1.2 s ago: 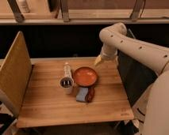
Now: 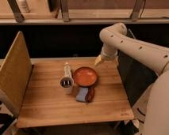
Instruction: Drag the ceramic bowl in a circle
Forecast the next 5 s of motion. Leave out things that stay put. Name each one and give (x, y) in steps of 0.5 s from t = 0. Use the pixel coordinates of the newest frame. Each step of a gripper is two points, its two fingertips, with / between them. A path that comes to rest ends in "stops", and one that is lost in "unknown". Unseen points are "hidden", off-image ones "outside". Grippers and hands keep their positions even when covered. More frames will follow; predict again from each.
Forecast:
brown snack bar: (90, 95) (90, 95) (90, 95) (90, 95) (90, 95) (90, 95) (90, 95) (90, 95) (91, 95) (92, 96) (93, 96)
robot's right gripper: (97, 67)/(115, 66) (97, 67)/(115, 66) (95, 68)/(112, 66) (89, 73)/(105, 70) (87, 77)/(103, 75) (87, 77)/(103, 75) (87, 80)/(102, 79) (87, 83)/(97, 82) (90, 80)/(92, 80) (100, 79)/(101, 79) (96, 75)/(97, 75)

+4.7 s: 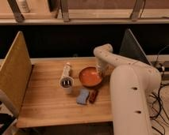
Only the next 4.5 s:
orange ceramic bowl: (91, 77) (82, 75) (88, 77) (92, 78) (92, 78) (92, 78) (90, 76) (88, 74) stops
robot's right gripper: (100, 77)/(101, 77) (92, 75)/(93, 75) (96, 80)/(97, 79) (101, 75)/(102, 75) (94, 73)/(95, 72) (98, 76)/(98, 76) (103, 74)/(103, 74) (95, 72)/(96, 71) (96, 73)/(103, 72) (96, 73)/(102, 72)

